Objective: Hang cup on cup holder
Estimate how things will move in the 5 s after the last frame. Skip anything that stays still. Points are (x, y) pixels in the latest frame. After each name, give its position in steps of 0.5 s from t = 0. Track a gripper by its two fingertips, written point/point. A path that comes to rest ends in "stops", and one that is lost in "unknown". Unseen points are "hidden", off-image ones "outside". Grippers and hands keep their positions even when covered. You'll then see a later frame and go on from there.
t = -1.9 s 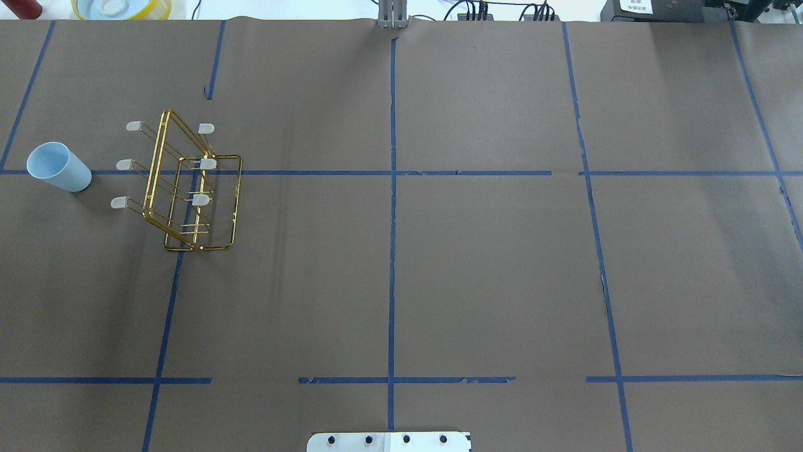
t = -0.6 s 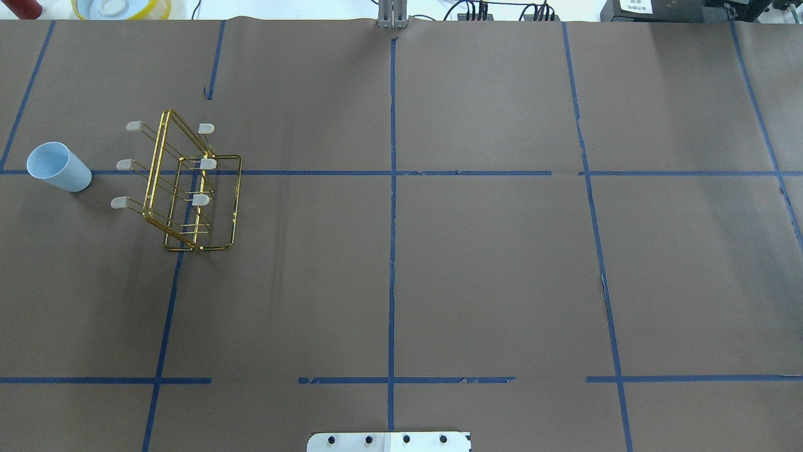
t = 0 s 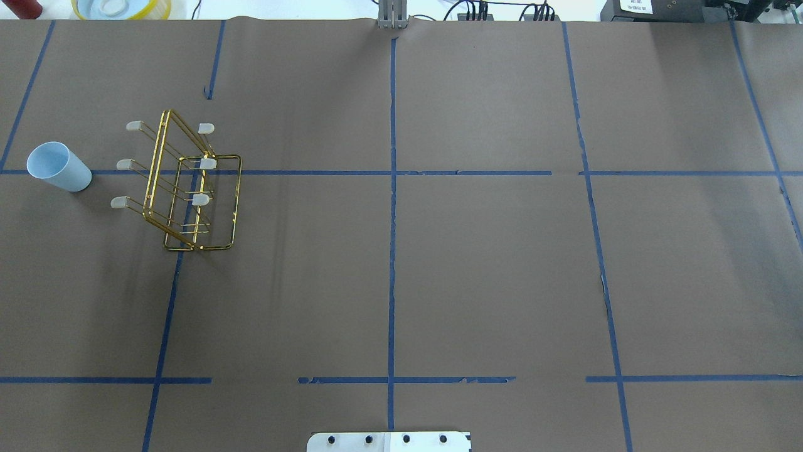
robot's left gripper: outside outside outside/(28, 137) outside/(36, 152) (2, 182)/(50, 160) (12, 189)/(56, 164) (23, 198)/(68, 174) (24, 192)/(70, 170) (27, 186)/(71, 162) (31, 185)/(75, 162) (39, 182)/(83, 160)

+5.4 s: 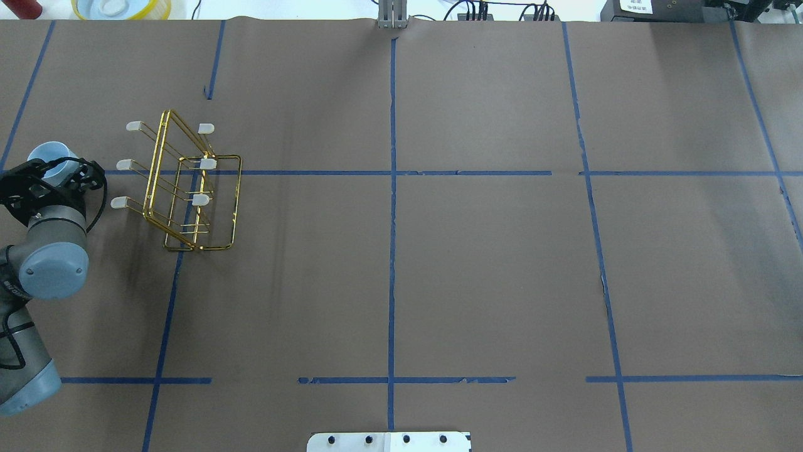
light blue cup: (59, 167) (58, 167) (57, 168) (55, 168) (52, 168) (49, 168) (45, 168) (41, 168) hidden hidden hidden
robot's left gripper: (41, 181)/(84, 160) (42, 185)/(85, 164) (42, 187)/(85, 166) (45, 190)/(88, 170) (42, 192)/(86, 172) (39, 190)/(83, 170) (32, 184)/(76, 164) (29, 182)/(72, 162) (25, 170)/(58, 156) outside/(28, 119) outside

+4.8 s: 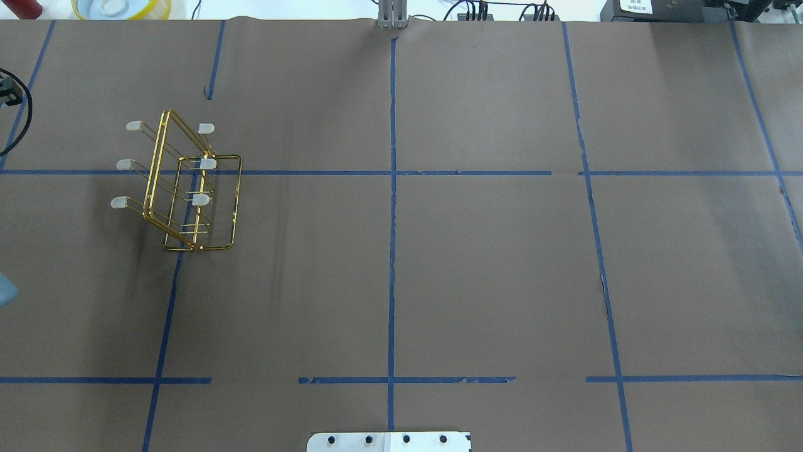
light blue cup: hidden hidden (9, 7) (10, 0) hidden hidden (0, 80) (8, 105) (26, 140) (63, 153) (84, 158)
robot's left gripper: outside/(2, 78) outside outside outside outside outside (4, 57)/outside (17, 96)/outside (52, 138)/outside (91, 147)/(42, 136) (114, 153)/(67, 142)

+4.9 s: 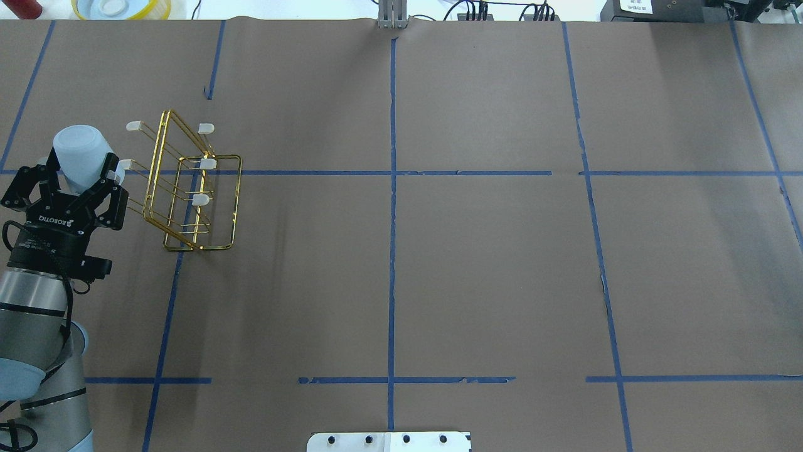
light blue cup: (83, 157) (93, 165) (101, 171) (102, 173) (102, 175) (109, 185) (126, 207) (132, 215) stops
robot's left gripper: (112, 152)/(65, 141) (122, 159)/(76, 148) (130, 165)/(85, 154) (130, 168)/(85, 157) (128, 170)/(83, 159) (132, 172)/(88, 161) (133, 173)/(87, 162) (136, 178)/(75, 163) (116, 168)/(50, 151) (84, 147)/(10, 119) (56, 127)/outside

